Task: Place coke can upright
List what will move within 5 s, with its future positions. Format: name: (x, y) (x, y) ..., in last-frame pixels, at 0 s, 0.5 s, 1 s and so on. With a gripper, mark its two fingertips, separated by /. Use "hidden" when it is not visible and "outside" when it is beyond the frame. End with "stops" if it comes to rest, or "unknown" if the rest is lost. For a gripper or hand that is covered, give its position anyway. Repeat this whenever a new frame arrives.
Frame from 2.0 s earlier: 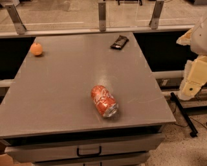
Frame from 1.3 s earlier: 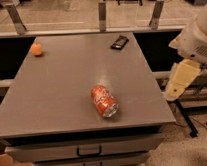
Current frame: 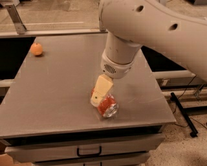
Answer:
red coke can: (104, 101) (104, 101) (103, 101) (101, 97) (96, 82) (92, 76) (101, 86) (107, 90) (106, 88) (107, 88) (107, 90)
robot gripper: (94, 104)/(112, 75) (86, 108)/(109, 87) (87, 107)/(107, 92) (87, 99)/(103, 88) (83, 81)/(97, 73) (81, 68)/(87, 62) (83, 61)/(80, 57) (84, 64)/(80, 60) (87, 67)/(82, 63) (94, 75)/(89, 63) (103, 85)/(95, 53)

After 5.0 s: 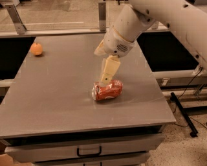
red coke can: (107, 90) (107, 89) (107, 89) (106, 88) (106, 86) (108, 83) (112, 78) (114, 77) (111, 79) stops
robot gripper: (103, 85)/(95, 53) (111, 93)/(102, 53) (115, 99)/(107, 62) (116, 100)/(110, 71) (115, 94)/(112, 79) (117, 89)/(113, 74) (120, 80)/(115, 66) (118, 77)/(114, 65) (116, 78)/(112, 66) (117, 79)/(113, 67) (117, 79)/(113, 67)

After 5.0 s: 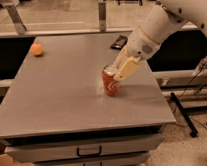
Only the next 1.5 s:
robot gripper: (117, 79)/(113, 67) (128, 80)/(121, 56) (141, 72)/(134, 39) (151, 64)/(145, 27)

